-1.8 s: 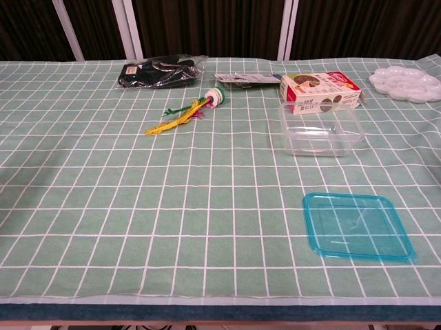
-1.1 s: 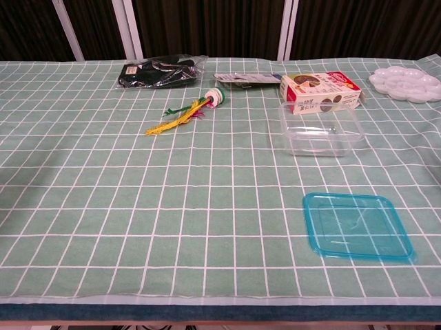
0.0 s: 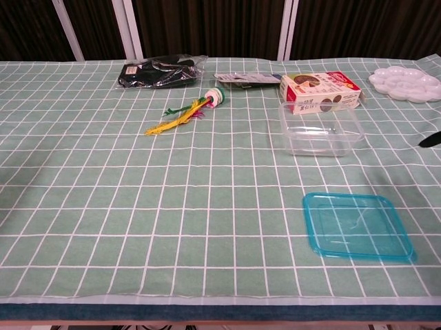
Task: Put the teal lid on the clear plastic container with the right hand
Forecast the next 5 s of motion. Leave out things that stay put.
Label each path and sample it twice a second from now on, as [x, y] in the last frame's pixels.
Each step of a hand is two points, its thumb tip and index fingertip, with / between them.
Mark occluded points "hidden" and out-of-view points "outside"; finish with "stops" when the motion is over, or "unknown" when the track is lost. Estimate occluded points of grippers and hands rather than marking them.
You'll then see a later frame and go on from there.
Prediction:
teal plastic lid: [357, 226] [357, 226] [357, 226] [357, 226] [357, 226] [357, 226] [356, 226] [355, 226] [353, 223] [356, 213] [379, 173]
right robot hand with orange thumb: [440, 230]/[418, 145] [405, 269]/[354, 181] [382, 264]/[344, 181] [367, 264]/[336, 181] [358, 264]/[330, 181] [356, 262]/[330, 181] [355, 264]/[329, 181] [352, 262]/[329, 180] [350, 260]/[327, 177] [355, 252]/[328, 167] [381, 213]/[347, 128]

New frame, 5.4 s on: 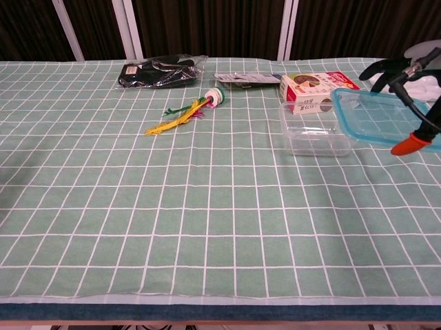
teal plastic lid: [393, 119] [363, 103] [336, 108] [325, 115] [324, 117] [325, 115] [322, 117] stops
right robot hand with orange thumb: [391, 152]/[359, 78] [365, 129]/[338, 70] [337, 130]/[313, 79] [326, 136]/[303, 86] [323, 138]/[302, 88] [324, 136]/[303, 87] [321, 137]/[300, 89] [319, 139]/[298, 90] [319, 138]/[298, 90] [321, 137]/[299, 92] [321, 121]/[302, 83]

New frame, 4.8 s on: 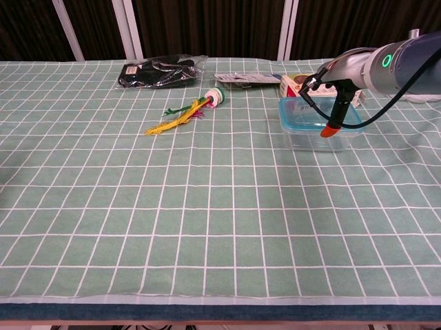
right robot hand with orange thumb: [322, 135]/[300, 93] [319, 99]/[305, 69] [321, 88]/[317, 76] [321, 90]/[321, 85] [322, 92]/[323, 91] [326, 97]/[327, 98] [333, 103]/[334, 104] [336, 105]/[337, 106] [333, 98]/[334, 99] [342, 107]/[342, 108] [348, 120]/[347, 121]

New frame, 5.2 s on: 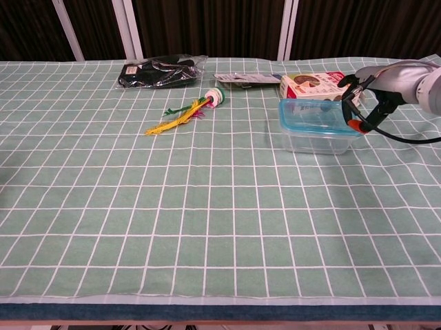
right robot hand with orange thumb: [348, 122]/[347, 123] [349, 127]/[348, 128] [348, 132]/[347, 132] [335, 123]/[335, 123] [308, 115]/[307, 115] [296, 125]/[295, 125] [298, 127]/[296, 128] [293, 130]/[292, 131] [290, 134]/[289, 134] [294, 129]/[292, 128] [331, 90]/[322, 43]

